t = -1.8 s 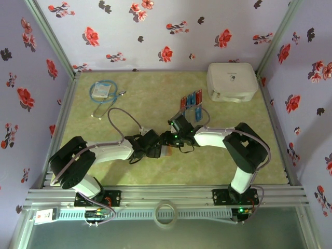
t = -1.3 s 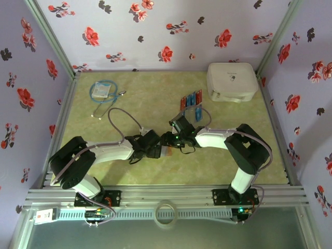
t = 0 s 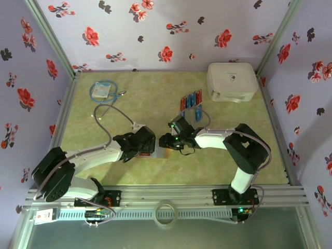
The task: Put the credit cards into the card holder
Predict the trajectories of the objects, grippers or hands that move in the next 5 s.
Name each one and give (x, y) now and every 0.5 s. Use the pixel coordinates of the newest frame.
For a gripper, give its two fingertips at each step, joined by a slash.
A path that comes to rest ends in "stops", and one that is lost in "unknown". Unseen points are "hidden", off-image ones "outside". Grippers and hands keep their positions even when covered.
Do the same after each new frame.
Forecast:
robot's left gripper: (131, 140)/(150, 142) (128, 144)/(147, 145) (127, 145)/(145, 146) (132, 144)/(150, 146) (133, 143)/(151, 146) (132, 144)/(150, 146) (132, 144)/(150, 146) (131, 142)/(149, 144) (115, 133)/(134, 130) (111, 137)/(130, 134) (116, 141)/(135, 138)
robot's right gripper: (160, 145)/(166, 146) (157, 143)/(163, 145) (155, 142)/(160, 143) (161, 140)/(166, 141) (162, 142)/(167, 143) (160, 141)/(164, 143) (158, 144)/(163, 145) (156, 143)/(161, 144) (144, 140)/(150, 141) (138, 143)/(144, 145) (154, 133)/(161, 134)

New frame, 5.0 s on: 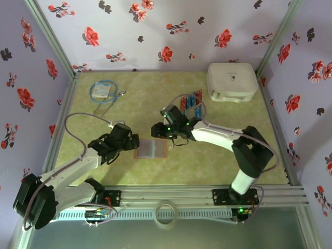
robot's left gripper: (116, 141)/(134, 138) (120, 144)/(138, 142) (126, 147)/(144, 148) (130, 146)/(148, 148) (128, 146)/(147, 147) (128, 137)/(147, 136) (122, 136)/(141, 134) (120, 139)/(138, 137) stops
robot's right gripper: (152, 134)/(159, 134) (171, 143)/(176, 143) (179, 142)/(179, 142) (180, 142)/(180, 142) (179, 142)/(183, 142) (180, 113)/(189, 113) (181, 118)/(188, 117) (179, 120)/(186, 118) (180, 120)/(185, 119) (181, 117)/(184, 117) (182, 114)/(182, 114)

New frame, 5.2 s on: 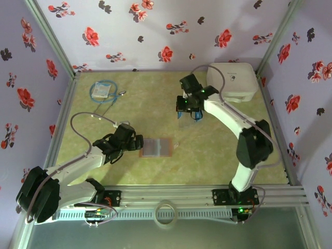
blue credit card: (180, 110) (167, 129) (165, 134) (164, 137) (163, 138) (162, 140) (160, 141) (159, 142) (158, 142) stops
robot's left gripper: (121, 140)/(139, 139) (120, 139)/(138, 138) (121, 142)/(139, 142) (125, 145)/(143, 146) stops
robot's right gripper: (181, 108)/(181, 108) (170, 128)/(170, 128) (168, 134)/(168, 134) (167, 137)/(167, 137) (166, 137)/(166, 137) (165, 140)/(165, 140) (163, 141)/(163, 141) (162, 141)/(162, 141) (161, 142)/(161, 142) (161, 144)/(161, 144) (161, 145)/(161, 145)

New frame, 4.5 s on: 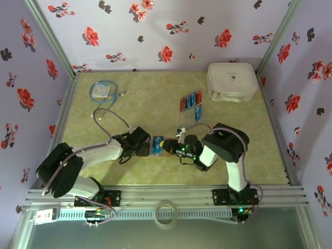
robot's left gripper: (126, 147)/(145, 148) (126, 147)/(145, 148) (126, 147)/(145, 148) (126, 147)/(145, 148) (126, 147)/(145, 148) (127, 147)/(145, 148) (127, 147)/(145, 148) (127, 147)/(145, 148) (120, 144)/(139, 143) (118, 146)/(136, 144) (119, 148)/(137, 147)
robot's right gripper: (161, 144)/(161, 144) (161, 145)/(161, 145) (162, 146)/(162, 146) (161, 146)/(161, 146) (161, 146)/(161, 146) (161, 147)/(161, 147) (160, 147)/(160, 147) (157, 146)/(159, 147) (155, 145)/(162, 147) (160, 145)/(168, 145) (168, 143)/(168, 143)

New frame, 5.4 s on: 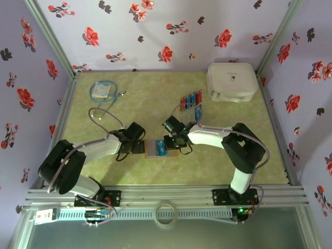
tan leather card holder: (161, 148) (160, 148) (160, 148) (160, 148) (159, 148) (159, 148) (159, 148) (159, 148) (158, 148) (156, 148) (154, 148)
blue credit card: (162, 148) (160, 148) (155, 148) (154, 148) (153, 148) (152, 148) (152, 148) (152, 148) (151, 149) (149, 149) (147, 149)
robot's left gripper: (121, 148)/(139, 147) (122, 147)/(141, 147) (123, 147)/(141, 147) (123, 147)/(141, 147) (122, 148)/(140, 148) (122, 148)/(140, 148) (123, 148)/(141, 148) (115, 144)/(134, 142) (126, 143)/(143, 141) (136, 146)/(152, 144) (137, 145)/(153, 144)
robot's right gripper: (169, 146)/(169, 146) (167, 145)/(167, 145) (161, 147)/(161, 147) (158, 147)/(159, 147) (160, 147)/(160, 147) (159, 149)/(159, 149) (156, 149)/(156, 149) (169, 139)/(178, 139) (175, 144)/(182, 144) (176, 145)/(176, 145) (174, 145)/(174, 145)

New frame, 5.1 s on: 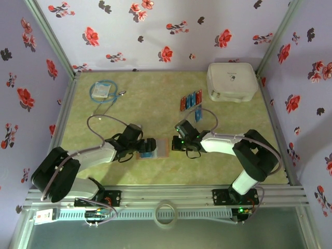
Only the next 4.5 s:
robot's left gripper: (137, 145)/(153, 144) (145, 138)/(161, 137) (157, 141)/(172, 139) (158, 143)/(173, 141) (152, 132)/(168, 130) (128, 122)/(144, 115) (126, 129)/(142, 124) (128, 135)/(145, 133) (136, 140)/(153, 140) (136, 140)/(153, 140)
robot's right gripper: (174, 145)/(174, 145) (173, 145)/(173, 145) (177, 141)/(182, 142) (186, 146)/(191, 147) (176, 145)/(181, 145) (148, 143)/(150, 143) (157, 152)/(157, 152) (158, 153)/(158, 153) (158, 152)/(158, 152) (161, 148)/(161, 148)

